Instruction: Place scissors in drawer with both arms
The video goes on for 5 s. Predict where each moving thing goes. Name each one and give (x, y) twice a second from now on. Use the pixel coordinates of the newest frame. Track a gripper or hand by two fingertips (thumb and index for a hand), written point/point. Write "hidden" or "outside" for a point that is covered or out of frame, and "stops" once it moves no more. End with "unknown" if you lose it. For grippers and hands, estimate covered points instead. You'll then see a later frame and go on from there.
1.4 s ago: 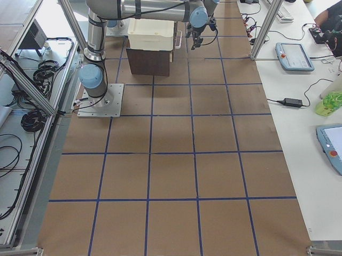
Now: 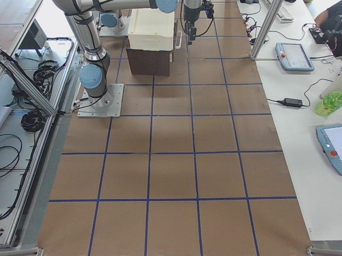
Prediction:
robot's right gripper: (186, 33)/(190, 45) (186, 33)/(189, 44) (186, 33)/(189, 44) (186, 33)/(189, 44) (186, 33)/(189, 44) (185, 33)/(189, 44) (185, 33)/(188, 44) (186, 33)/(189, 44) (185, 33)/(189, 44) (187, 33)/(190, 44) (195, 39)/(198, 49)

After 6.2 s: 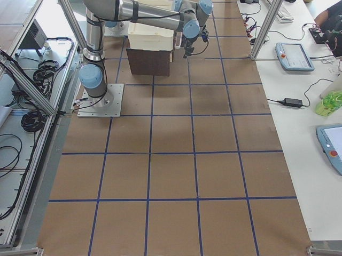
robot's right gripper: (182, 48)/(185, 58) (178, 47)/(181, 57) (176, 47)/(178, 57) (175, 46)/(178, 57) (174, 46)/(177, 56) (174, 46)/(176, 56) (173, 45)/(176, 56) (174, 45)/(176, 55) (178, 43)/(181, 53) (191, 38)/(193, 48) (192, 27)/(193, 38)

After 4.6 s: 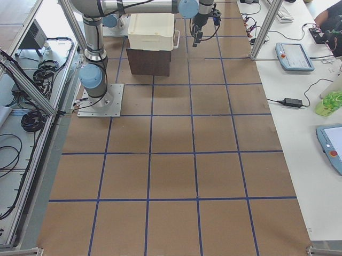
robot's right gripper: (192, 36)/(194, 47) (191, 26)/(192, 37) (190, 27)/(191, 37) (189, 26)/(191, 37) (189, 27)/(191, 37) (188, 31)/(189, 41) (186, 32)/(187, 42) stops

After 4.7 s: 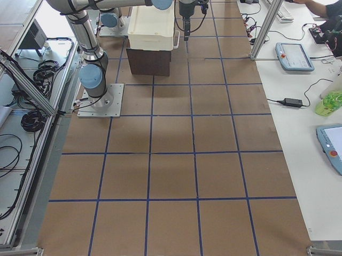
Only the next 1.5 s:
human hand: (295, 2)/(293, 1) (301, 5)/(300, 2) (306, 7)/(306, 3) (312, 10)/(313, 5)

